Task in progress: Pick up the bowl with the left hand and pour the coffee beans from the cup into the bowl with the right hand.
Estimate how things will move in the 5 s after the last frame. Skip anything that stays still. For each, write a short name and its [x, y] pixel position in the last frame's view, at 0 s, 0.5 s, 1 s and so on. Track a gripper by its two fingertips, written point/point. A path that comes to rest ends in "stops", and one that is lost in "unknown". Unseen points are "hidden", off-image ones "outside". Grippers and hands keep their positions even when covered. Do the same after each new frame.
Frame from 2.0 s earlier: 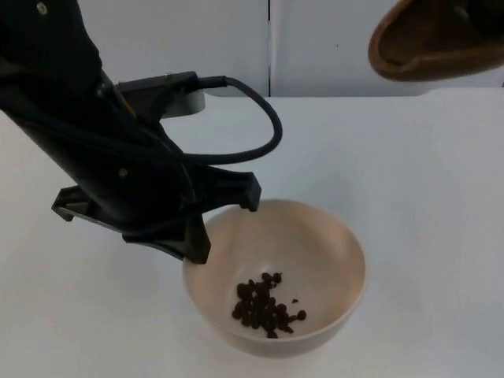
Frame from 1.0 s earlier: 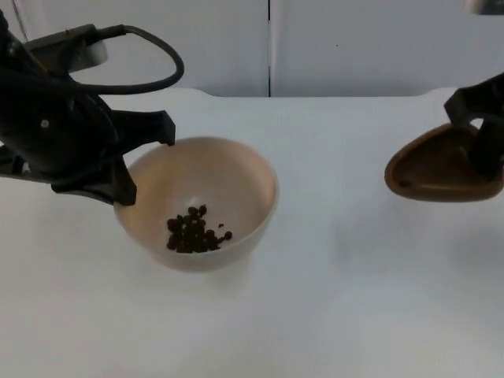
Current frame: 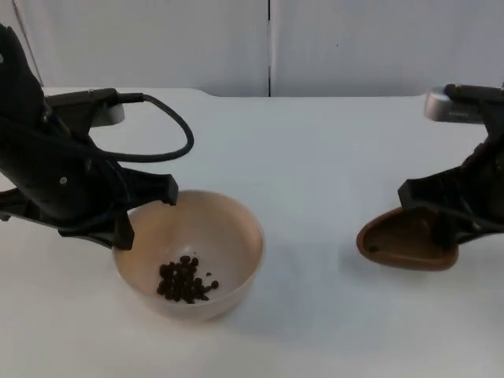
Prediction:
brown wooden cup: [409, 239] [402, 256] [398, 269] stops
robot's left gripper: [125, 243]/[127, 243] [126, 241]/[127, 241] [126, 238]/[127, 238] [125, 236]/[126, 235] [95, 238]/[157, 234] [82, 168]/[160, 160] [21, 5]/outside outside outside outside outside
robot's right gripper: [440, 233]/[450, 233] [433, 258]/[442, 258] [427, 265]/[437, 265] [422, 265]/[441, 265] [407, 260]/[452, 262] [413, 193]/[461, 196] outside outside outside outside outside

